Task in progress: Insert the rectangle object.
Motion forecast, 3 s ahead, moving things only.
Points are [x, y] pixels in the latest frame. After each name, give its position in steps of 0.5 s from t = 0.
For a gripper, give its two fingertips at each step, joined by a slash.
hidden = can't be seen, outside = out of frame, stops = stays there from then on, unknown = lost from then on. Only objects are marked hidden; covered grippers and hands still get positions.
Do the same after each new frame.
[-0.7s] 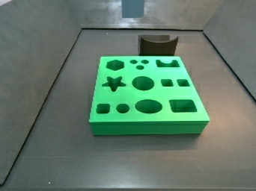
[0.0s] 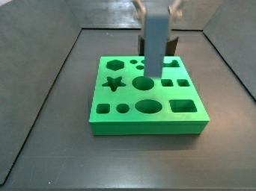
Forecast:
blue rectangular block: [156, 43] [176, 74] [182, 91] [182, 89] [183, 87] [188, 86] [193, 85]
robot gripper: [143, 38]/[169, 39] [164, 67]/[190, 69] [172, 81]/[195, 89] [175, 81]/[194, 90] [180, 81]/[193, 91] [186, 79]/[199, 91] [192, 78]/[204, 92]

